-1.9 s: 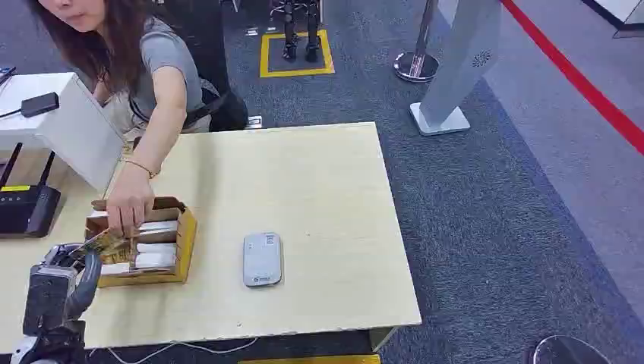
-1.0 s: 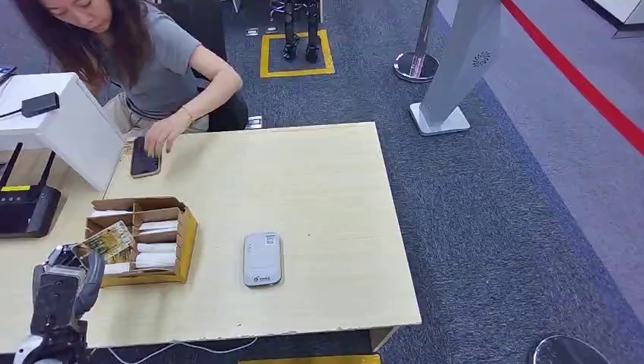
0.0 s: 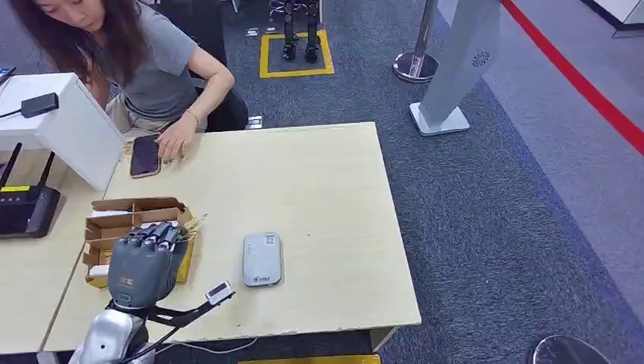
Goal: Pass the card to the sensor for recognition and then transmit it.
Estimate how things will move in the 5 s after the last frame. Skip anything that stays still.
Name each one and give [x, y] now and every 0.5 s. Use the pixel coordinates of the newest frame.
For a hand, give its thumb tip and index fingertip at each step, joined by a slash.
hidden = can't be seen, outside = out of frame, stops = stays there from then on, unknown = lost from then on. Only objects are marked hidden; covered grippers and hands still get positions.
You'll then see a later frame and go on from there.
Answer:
yellow patterned card: [188, 225] [209, 225] [229, 239] [249, 253] [244, 253] [226, 237] [156, 196] [80, 187] [68, 181] [105, 154] [185, 150]
left robot hand: [181, 236]/[177, 227] [202, 233]/[205, 224] [222, 246]/[227, 237] [242, 258]/[248, 249] [237, 258]/[242, 248] [218, 245]/[221, 236] [149, 208]/[140, 200] [73, 200]/[62, 192] [60, 202]/[47, 193] [60, 214]/[40, 204] [52, 256]/[7, 264]
human hand on the right: [156, 141]/[160, 160] [154, 135]/[151, 156] [154, 133]/[152, 155] [155, 132]/[153, 154] [156, 132]/[155, 153] [154, 130]/[157, 153] [142, 136]/[171, 169] [94, 168]/[98, 182] [86, 170]/[83, 177] [116, 139]/[114, 145] [176, 139]/[182, 146]
human hand on the left: outside outside outside outside outside [74, 13]/[85, 1] [58, 10]/[64, 0] [43, 11]/[49, 0] [32, 9]/[36, 0] [54, 32]/[56, 23] [116, 106]/[112, 113]

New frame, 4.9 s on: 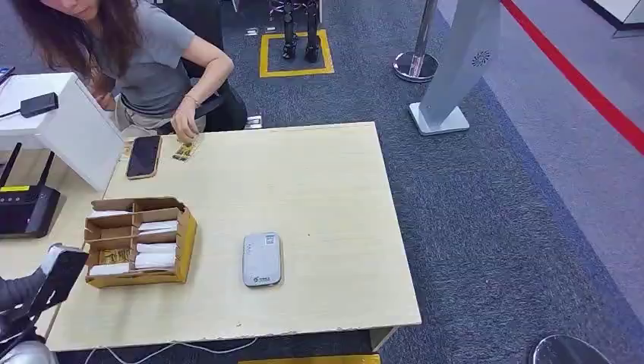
left robot hand: [57, 250]/[8, 261] [32, 281]/[1, 277] [48, 290]/[30, 262] [74, 294]/[67, 241] [100, 287]/[98, 226] [126, 273]/[126, 216] [135, 272]/[137, 215] [141, 274]/[143, 216] [146, 276]/[149, 218] [151, 273]/[153, 222] [153, 260]/[152, 235]
human hand on the right: [181, 138]/[188, 143] [158, 145]/[156, 160] [155, 143]/[150, 159] [157, 138]/[151, 153] [157, 133]/[150, 146] [156, 129]/[147, 137] [152, 129]/[144, 140] [148, 130]/[141, 145] [145, 130]/[138, 147] [147, 129]/[141, 145] [155, 130]/[150, 146]
human hand on the left: [113, 102]/[109, 109] [130, 125]/[125, 132] [135, 131]/[130, 137] stops

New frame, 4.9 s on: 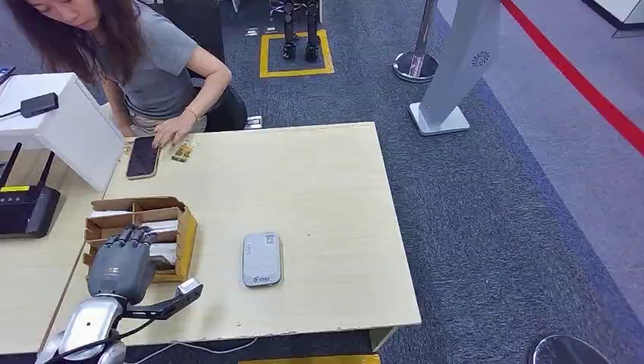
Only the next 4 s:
tan card: hidden hidden hidden hidden [101, 82] [100, 111] [141, 127] [199, 146] [214, 152]
left robot hand: [154, 260]/[152, 234] [150, 258]/[151, 240] [132, 197]/[131, 181] [111, 122]/[106, 106] [95, 91]/[90, 76] [94, 117]/[92, 104] [112, 133]/[102, 99] [97, 152]/[73, 104] [54, 161]/[25, 137]
human hand on the right: [157, 131]/[153, 147] [145, 128]/[136, 142] [146, 142]/[143, 153] [150, 160]/[155, 169] [139, 146]/[148, 162] [117, 111]/[119, 133] [142, 120]/[141, 130] [192, 135]/[197, 143] [203, 140]/[208, 152]

